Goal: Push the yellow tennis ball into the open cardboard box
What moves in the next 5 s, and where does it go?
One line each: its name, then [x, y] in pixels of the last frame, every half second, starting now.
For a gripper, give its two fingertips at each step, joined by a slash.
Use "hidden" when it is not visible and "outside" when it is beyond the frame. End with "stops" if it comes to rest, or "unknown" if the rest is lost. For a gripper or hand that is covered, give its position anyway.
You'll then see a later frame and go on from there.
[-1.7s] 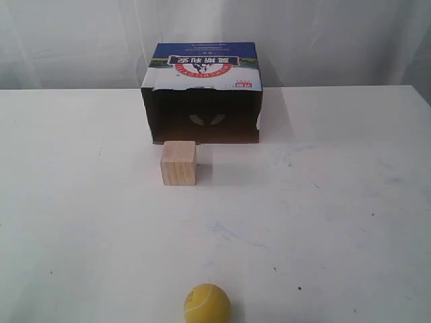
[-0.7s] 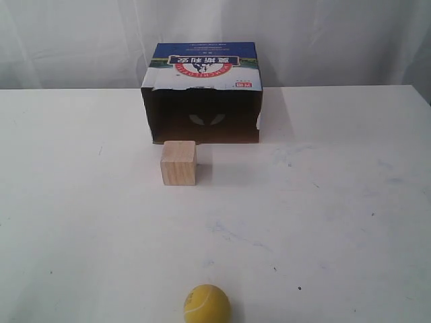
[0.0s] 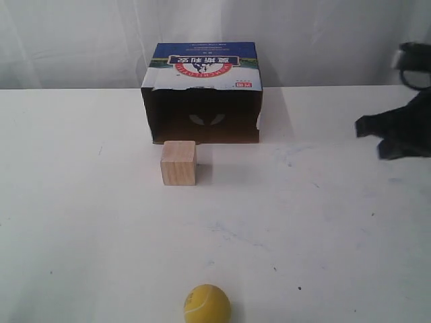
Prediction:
yellow tennis ball: [207, 306] [207, 306] [207, 306] [207, 306] [207, 306] [201, 293] [208, 276] [214, 266] [219, 267] [230, 257] [239, 238]
robot's right gripper: [387, 143]/[387, 143] [181, 256]/[181, 256] [185, 295]/[185, 295] [190, 311]/[190, 311] outside [186, 313]/[186, 313] [207, 250]/[207, 250] [205, 233]/[205, 233] [187, 269]/[187, 269] [209, 256]/[209, 256] [233, 211]/[233, 211]

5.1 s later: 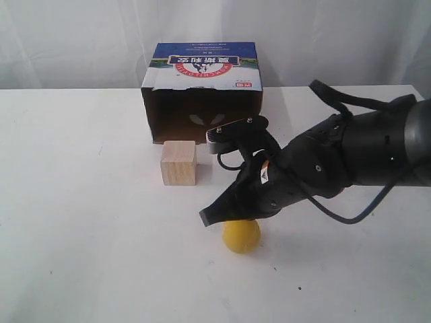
yellow tennis ball: [241, 234] [243, 222] [240, 207] [240, 195] [243, 185] [252, 173] [265, 160] [273, 151] [280, 140] [277, 132] [273, 135]
robot's right gripper: [233, 206]/[234, 206] [238, 195]/[238, 195] [231, 207]/[231, 207] [223, 182]/[223, 182] [223, 164]/[223, 164] [235, 159]/[235, 159] [260, 132]/[260, 132] [260, 142]/[260, 142] [281, 87]/[281, 87] [290, 111]/[290, 111] [280, 126]/[280, 126]

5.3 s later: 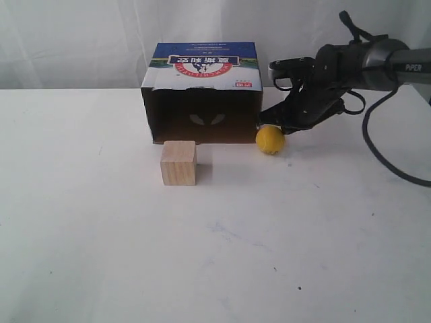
yellow tennis ball: [270, 139] [244, 149] [247, 148] [255, 153] [256, 149] [254, 146] [248, 142] [233, 139] [214, 133] [201, 118] hidden
robot's right gripper: [279, 134]/[279, 134] [234, 148]/[234, 148] [234, 141]/[234, 141] [243, 153]/[243, 153] [240, 146]/[240, 146] [246, 137]/[246, 137] [265, 132]/[265, 132] [249, 137]/[249, 137] [217, 155]/[217, 155] [222, 116]/[222, 116] [212, 140]/[212, 140]

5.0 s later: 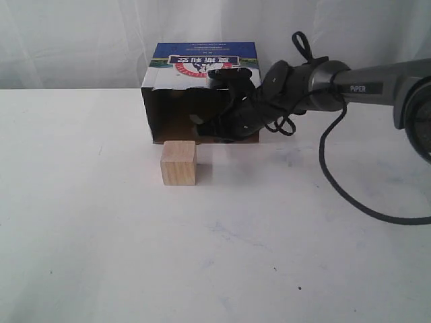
yellow tennis ball: hidden [190, 95] [206, 100] [210, 100] [205, 101] [193, 96] [182, 90] [179, 87] [186, 89] [195, 95] [201, 99]
robot's right gripper: [213, 137]/[213, 137] [321, 157]/[321, 157] outside outside outside outside outside outside outside outside outside

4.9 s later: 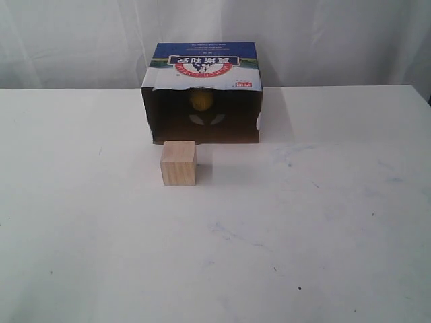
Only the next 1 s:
yellow tennis ball: [201, 99] [197, 96] [191, 90]

